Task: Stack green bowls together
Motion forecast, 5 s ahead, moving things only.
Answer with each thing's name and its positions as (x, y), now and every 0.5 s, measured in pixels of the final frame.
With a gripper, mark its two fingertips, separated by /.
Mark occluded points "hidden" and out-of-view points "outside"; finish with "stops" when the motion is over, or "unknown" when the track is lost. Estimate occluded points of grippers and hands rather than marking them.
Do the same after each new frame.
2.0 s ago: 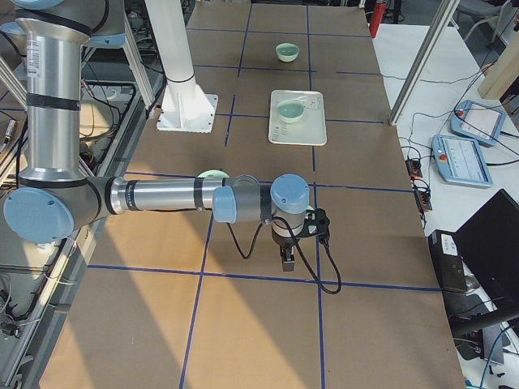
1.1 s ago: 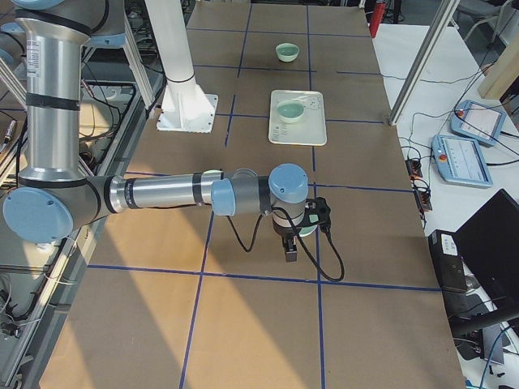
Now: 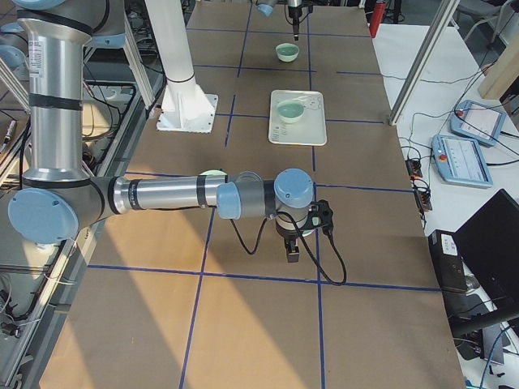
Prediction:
light green bowl: (287, 52) (287, 52) (288, 51) (292, 49) (296, 46) (300, 45) (306, 45) (306, 55) (304, 68) (300, 84) (296, 99)
light green bowl: (300, 224) (300, 224) (300, 224) (300, 224) (300, 224) (300, 224) (300, 224) (300, 213) (301, 199) (307, 188) (311, 178)
robot's left gripper: (297, 34)/(296, 41) (293, 42)/(293, 49) (292, 47)/(291, 51) (290, 48)/(289, 48) (292, 42)/(292, 42) (300, 40)/(300, 40) (303, 40)/(303, 41) (304, 47)/(304, 47) (297, 66)/(297, 66) (291, 87)/(292, 87) (290, 94)/(290, 94)
robot's right gripper: (287, 228)/(291, 256) (290, 224)/(294, 252) (295, 220)/(298, 247) (304, 213)/(307, 240) (317, 215)/(321, 241) (312, 217)/(313, 241) (304, 222)/(305, 244) (303, 230)/(303, 234) (305, 220)/(305, 221) (312, 209)/(312, 210) (316, 201)/(316, 202)

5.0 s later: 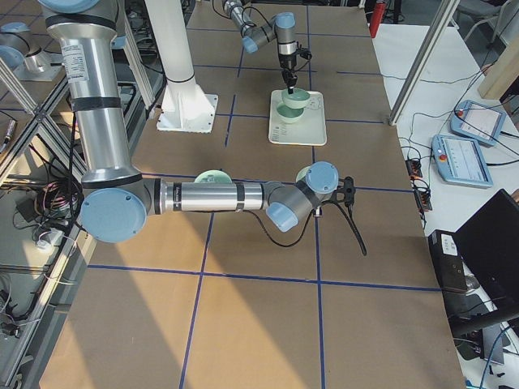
light green bowl: (296, 99) (293, 105) (290, 109) hidden hidden (290, 109) stops
light green bowl: (311, 178) (311, 174) (310, 163) (307, 135) (303, 108) (296, 102) (292, 103) stops
robot's left gripper: (290, 94)/(290, 94) (287, 97)/(287, 97) (286, 93)/(290, 96) (296, 74)/(301, 80) (306, 53)/(309, 59) (311, 43)/(313, 50) (311, 42)/(313, 50) (311, 42)/(313, 50) (313, 39)/(314, 47) (316, 23)/(315, 31) (309, 4)/(307, 12)
robot's right gripper: (316, 201)/(316, 202) (316, 198)/(316, 199) (317, 190)/(317, 191) (313, 152)/(313, 153) (301, 121)/(301, 122) (294, 109)/(294, 110) (292, 109)/(292, 110) (291, 101)/(290, 114) (299, 99)/(297, 115) (302, 115)/(305, 132) (300, 166)/(308, 187)

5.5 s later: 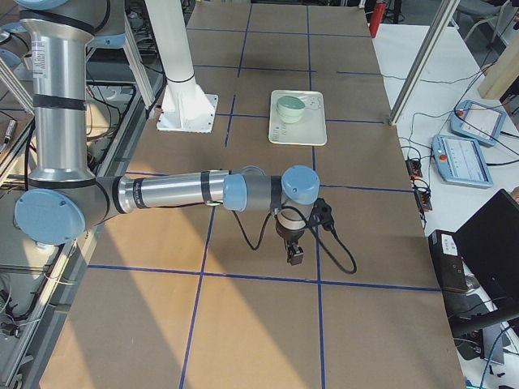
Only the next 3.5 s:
robot's right gripper: (281, 233)/(290, 259) (280, 251)/(286, 281) (282, 252)/(285, 282) stops

